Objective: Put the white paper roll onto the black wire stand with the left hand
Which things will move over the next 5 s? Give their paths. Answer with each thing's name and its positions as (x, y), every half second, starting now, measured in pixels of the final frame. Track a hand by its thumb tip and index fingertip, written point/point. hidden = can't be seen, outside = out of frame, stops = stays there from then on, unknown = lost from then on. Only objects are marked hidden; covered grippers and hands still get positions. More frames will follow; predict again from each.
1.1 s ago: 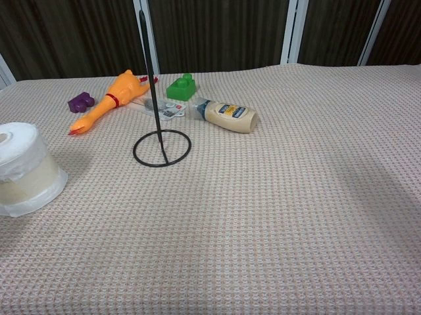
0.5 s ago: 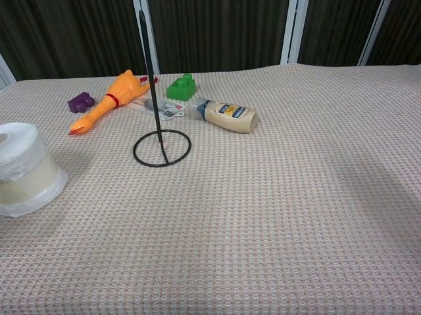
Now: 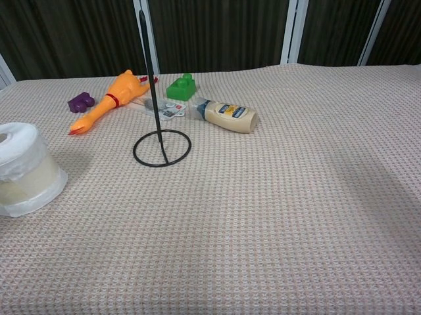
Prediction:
white paper roll: (22, 169) (22, 169) (23, 167) (17, 114) (3, 3) hidden hidden (125, 0) (143, 0) (146, 4) (153, 34)
left robot hand: outside (0, 173)/(0, 131) (8, 166)/(5, 127) (10, 160)/(12, 125) outside outside outside outside outside outside outside

